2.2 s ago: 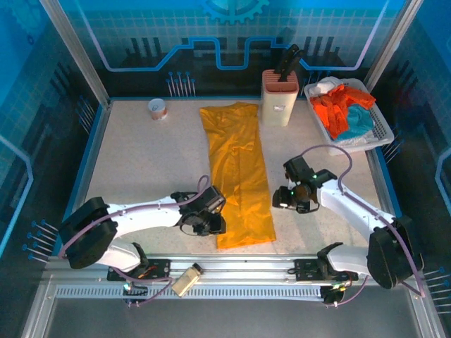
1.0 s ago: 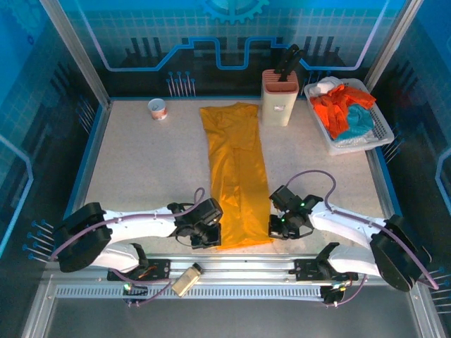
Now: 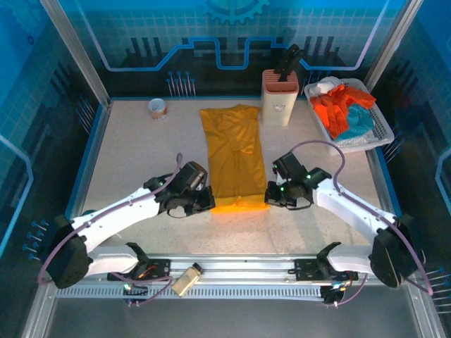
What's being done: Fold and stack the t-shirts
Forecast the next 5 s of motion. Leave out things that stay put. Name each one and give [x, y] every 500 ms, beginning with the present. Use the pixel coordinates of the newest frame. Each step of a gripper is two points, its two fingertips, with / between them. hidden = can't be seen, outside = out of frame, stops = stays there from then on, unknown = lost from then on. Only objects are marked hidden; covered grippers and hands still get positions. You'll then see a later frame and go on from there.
robot's left gripper: [205, 198]/[205, 198] [204, 169]/[204, 169] [206, 162]/[206, 162] [193, 153]/[202, 151] [211, 173]/[220, 171] [215, 161]/[223, 159] [204, 155]/[212, 152] [214, 187]/[223, 185] [206, 194]/[214, 192] [201, 193]/[209, 191] [217, 183]/[224, 181]
robot's right gripper: [268, 197]/[268, 198] [261, 165]/[262, 165] [260, 154]/[261, 154] [255, 153]/[270, 160] [246, 157]/[264, 167] [239, 151]/[256, 162] [243, 145]/[260, 157] [241, 175]/[256, 187] [244, 182]/[258, 194] [258, 183]/[271, 189] [246, 173]/[256, 181]

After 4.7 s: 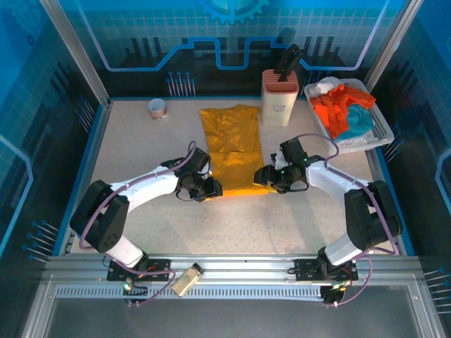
orange-yellow t-shirt: [235, 151] [235, 151] [235, 152] [235, 153] [235, 153] [235, 153] [234, 153] [234, 153] [234, 153] [234, 154] [235, 169]
robot's left gripper: [205, 192]/[213, 190] [217, 188]/[224, 186] [210, 189]/[216, 188] [200, 197]/[208, 195] [195, 194]/[203, 191] [203, 195]/[211, 192] [204, 195]/[210, 193] [204, 195]/[208, 194] [205, 195]/[208, 194] [206, 192]/[206, 192] [203, 206]/[203, 206]
robot's right gripper: [256, 180]/[267, 186] [245, 176]/[255, 183] [248, 180]/[257, 187] [250, 179]/[261, 186] [258, 172]/[271, 177] [263, 184]/[277, 187] [260, 187]/[273, 190] [262, 188]/[272, 190] [260, 190]/[265, 191] [261, 190]/[261, 190] [268, 200]/[269, 200]

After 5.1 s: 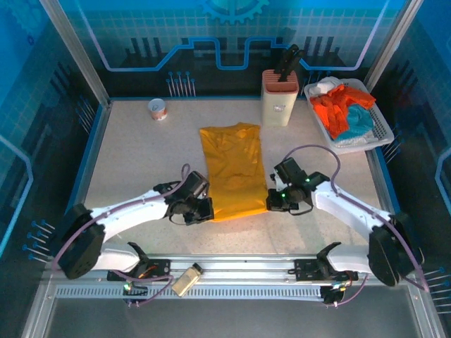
orange-yellow t-shirt: [235, 173] [237, 181] [236, 173] [236, 171] [236, 170] [237, 167] [237, 165] stops
robot's left gripper: [204, 210]/[204, 210] [211, 211]/[211, 211] [203, 192]/[203, 192] [202, 178]/[202, 178] [201, 165]/[201, 165] [202, 160]/[202, 160] [199, 157]/[203, 153] [188, 142]/[195, 136] [212, 149]/[218, 143] [203, 148]/[207, 142] [190, 150]/[196, 145]
robot's right gripper: [270, 203]/[270, 204] [277, 204]/[277, 204] [270, 181]/[271, 181] [268, 167]/[268, 168] [264, 154]/[264, 154] [260, 147]/[261, 147] [254, 141]/[257, 143] [251, 133]/[264, 141] [239, 149]/[250, 158] [240, 156]/[250, 164] [241, 152]/[251, 161]

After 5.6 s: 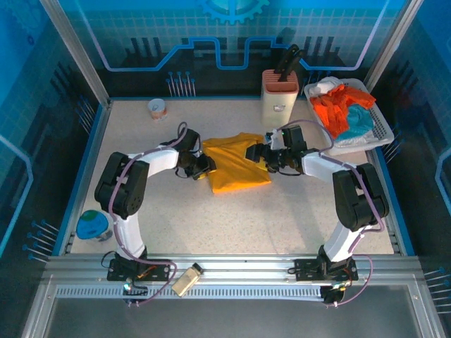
orange-yellow t-shirt: [236, 163] [229, 165] [223, 168] [195, 174] [162, 175] [142, 173] [138, 172] stops
robot's left gripper: [198, 172]/[206, 168] [202, 170]/[207, 168] [198, 168]/[198, 168] [156, 169]/[157, 169] [123, 166]/[123, 167] [103, 165]/[103, 165] [93, 164]/[102, 168] [105, 149]/[122, 150] [146, 155]/[163, 155] [151, 160]/[172, 161] [136, 160]/[160, 158]
robot's right gripper: [245, 153]/[256, 162] [251, 152]/[262, 161] [258, 150]/[268, 160] [257, 152]/[267, 161] [257, 153]/[267, 162] [256, 154]/[265, 163] [254, 156]/[263, 166] [256, 159]/[268, 168] [265, 155]/[281, 163] [286, 153]/[308, 159] [295, 153]/[319, 154]

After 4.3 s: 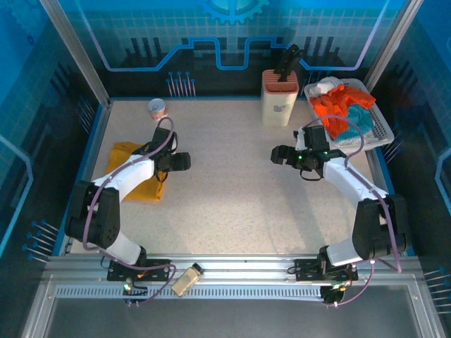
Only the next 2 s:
robot's left gripper: [158, 160]/[175, 159] [136, 161]/[160, 160] [137, 164]/[162, 162] [133, 160]/[158, 156] [133, 160]/[158, 156]
robot's right gripper: [277, 153]/[296, 159] [295, 156]/[319, 159] [293, 156]/[317, 155] [298, 157]/[322, 158] [298, 157]/[322, 158]

